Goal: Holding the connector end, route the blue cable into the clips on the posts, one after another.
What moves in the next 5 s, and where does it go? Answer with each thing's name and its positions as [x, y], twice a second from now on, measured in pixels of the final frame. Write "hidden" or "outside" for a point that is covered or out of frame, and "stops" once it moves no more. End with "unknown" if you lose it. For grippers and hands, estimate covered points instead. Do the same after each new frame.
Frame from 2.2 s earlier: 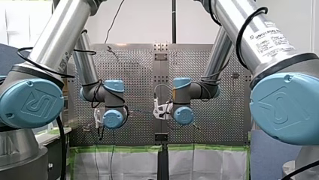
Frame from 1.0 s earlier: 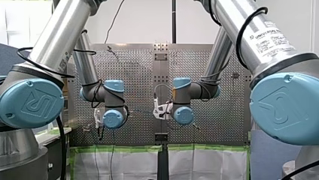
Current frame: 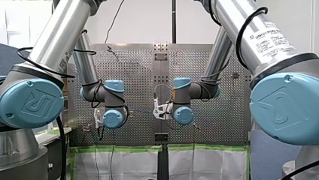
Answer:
blue cable: [114, 132] [114, 132] [114, 132] [114, 132] [114, 132] [113, 132] [112, 133] [112, 131] [112, 129] [113, 124] [111, 117]
robot's left gripper: [125, 110] [125, 110] [125, 110] [125, 110] [125, 110] [125, 110] [125, 110] [127, 107] [125, 108] [125, 98] [122, 90]
robot's right gripper: [170, 107] [170, 107] [170, 107] [170, 107] [170, 107] [168, 110] [168, 118] [168, 118] [168, 118] [169, 110] [164, 93]

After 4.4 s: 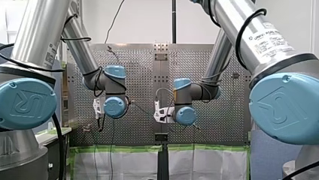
blue cable: [114, 125] [111, 118] [109, 111] [108, 101] [103, 98] [97, 93] [95, 89] [93, 88] [91, 89] [89, 90] [86, 90]
robot's left gripper: [126, 101] [123, 90] [118, 89] [116, 77] [111, 60] [108, 49] [106, 41] [104, 43] [103, 46] [100, 46] [95, 46]
robot's right gripper: [170, 113] [165, 97] [160, 75] [158, 51] [152, 56] [146, 50] [145, 41] [141, 41] [140, 38] [135, 45] [132, 40]

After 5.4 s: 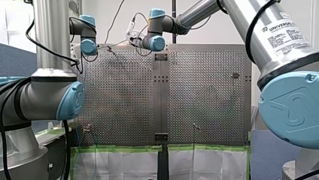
blue cable: [84, 90] [85, 91] [87, 92] [87, 92] [87, 93] [86, 93] [87, 93] [89, 93] [91, 93] [93, 93] [96, 93]
robot's left gripper: [94, 49] [97, 48] [98, 50] [101, 49] [99, 50] [98, 48] [99, 50] [100, 51] [101, 51] [100, 54] [102, 57]
robot's right gripper: [133, 40] [134, 42] [135, 45] [136, 45] [140, 47] [143, 52] stops

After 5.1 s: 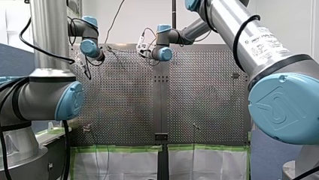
robot's left gripper: [102, 56] [103, 49] [107, 48] [107, 46] [107, 46] [108, 46] [108, 46] [109, 47] [115, 49] [117, 51] [119, 45]

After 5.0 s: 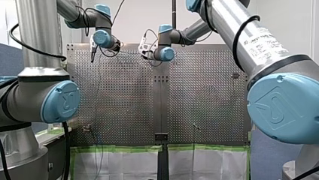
blue cable: [98, 91] [100, 92] [100, 92] [99, 93] [99, 93] [100, 93] [98, 93] [97, 88] [97, 83] [95, 78] [94, 73]
robot's left gripper: [119, 45] [120, 49] [121, 48] [121, 52] [121, 52] [121, 52] [124, 52] [127, 66] [130, 72] [136, 82] [146, 92]
robot's right gripper: [144, 54] [144, 54] [144, 54] [145, 54] [145, 54] [145, 55] [145, 61] [147, 65] [151, 83] [159, 95] [165, 102]

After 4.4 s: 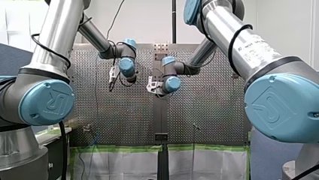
blue cable: [96, 80] [94, 74] [92, 68] [92, 66] [91, 65] [92, 64] [95, 63] [98, 62] [103, 63] [110, 68] [112, 70]
robot's left gripper: [134, 79] [143, 90] [148, 99] [152, 110] [155, 116] [160, 128] [165, 129] [165, 124] [169, 131] [175, 142] [181, 146]
robot's right gripper: [158, 93] [164, 101] [168, 107] [172, 120] [178, 127] [183, 128] [188, 132] [194, 136] [203, 135] [211, 131] [212, 133]

